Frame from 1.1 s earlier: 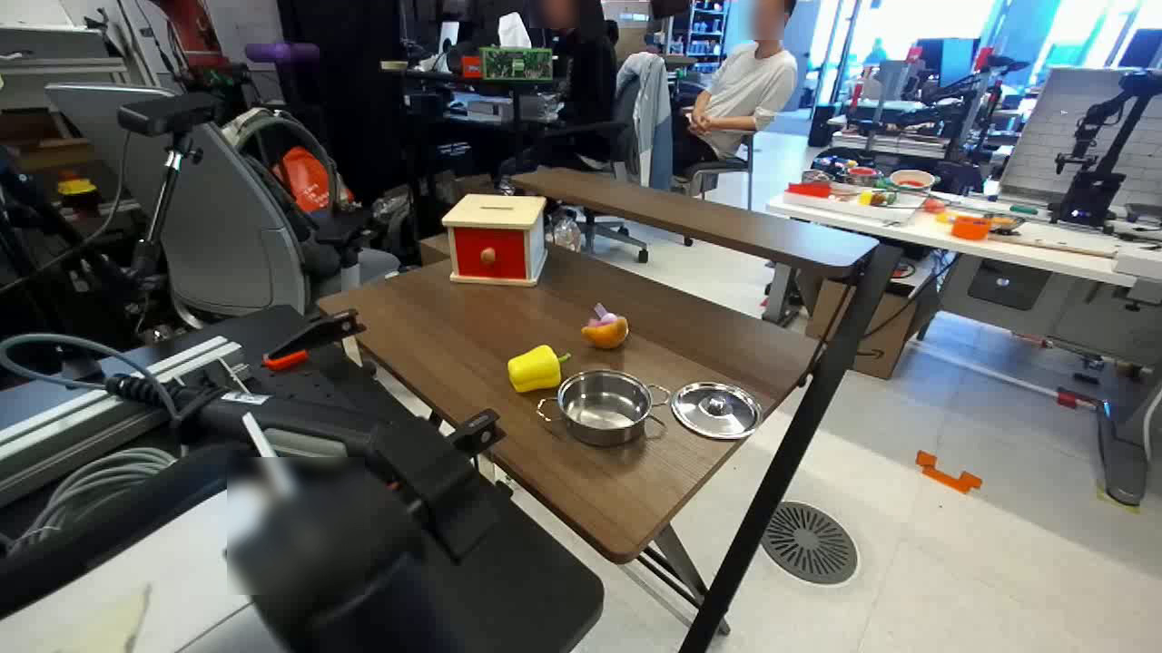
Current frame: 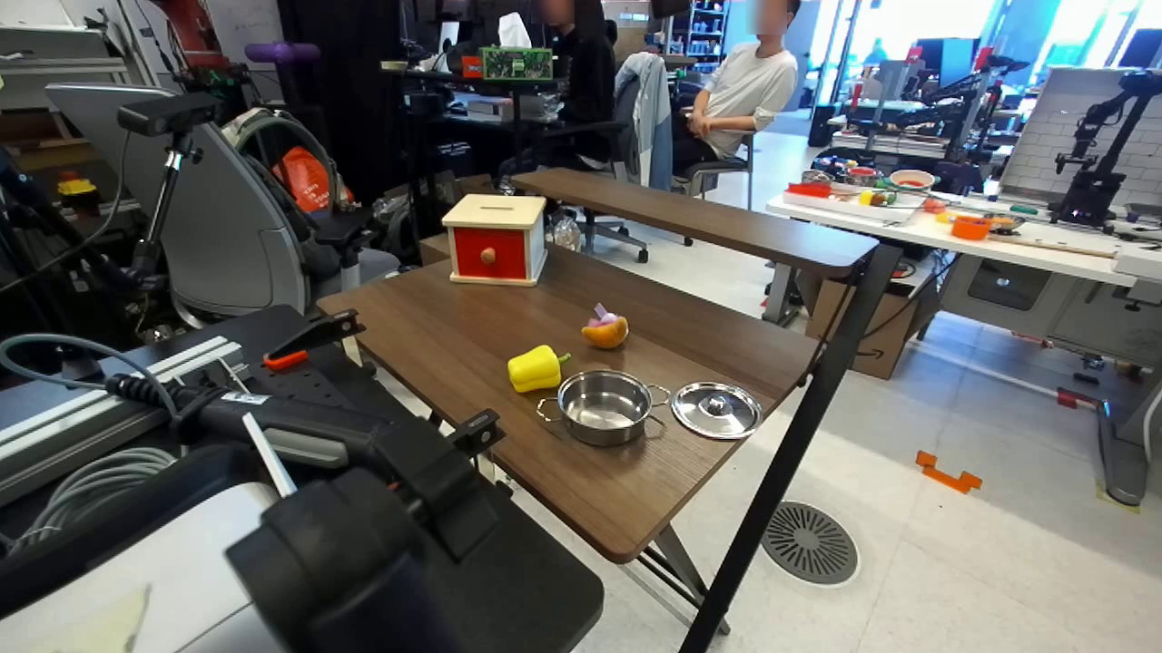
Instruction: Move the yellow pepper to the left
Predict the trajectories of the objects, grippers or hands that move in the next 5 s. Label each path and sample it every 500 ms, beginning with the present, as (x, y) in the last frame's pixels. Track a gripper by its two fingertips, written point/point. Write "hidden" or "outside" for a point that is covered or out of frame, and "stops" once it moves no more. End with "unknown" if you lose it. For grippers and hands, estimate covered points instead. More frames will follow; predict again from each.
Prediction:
yellow bell pepper: (534, 370) (534, 370) (534, 370) (534, 370) (534, 370) (534, 370) (535, 370) (537, 368) (542, 328) (512, 309) (477, 294)
gripper: (677, 13)/(601, 37) (650, 77)/(580, 84) (577, 197)/(522, 175) (528, 286)/(486, 247) (514, 354)/(476, 310) (526, 387)/(488, 341) (533, 381)/(503, 347) (538, 378)/(517, 360) (551, 343)/(523, 333) (528, 288)/(497, 286) (489, 293)/(460, 295)

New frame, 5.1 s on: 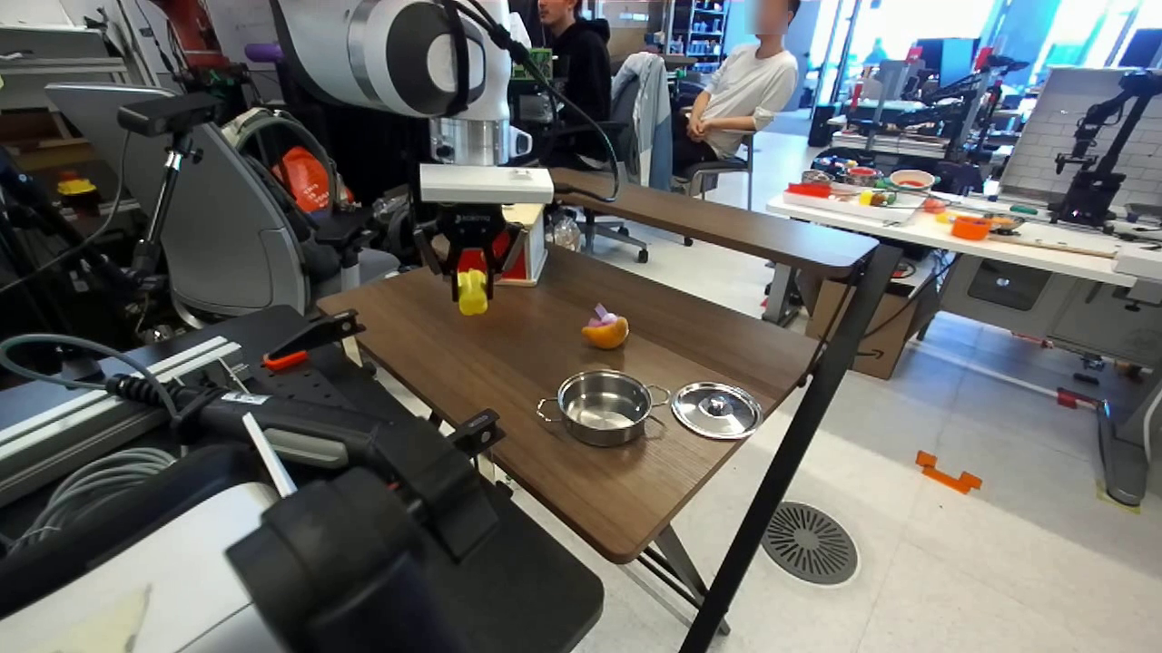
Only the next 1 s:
gripper: (487, 296)/(458, 298) (481, 315)/(455, 319) (501, 316)/(460, 323)

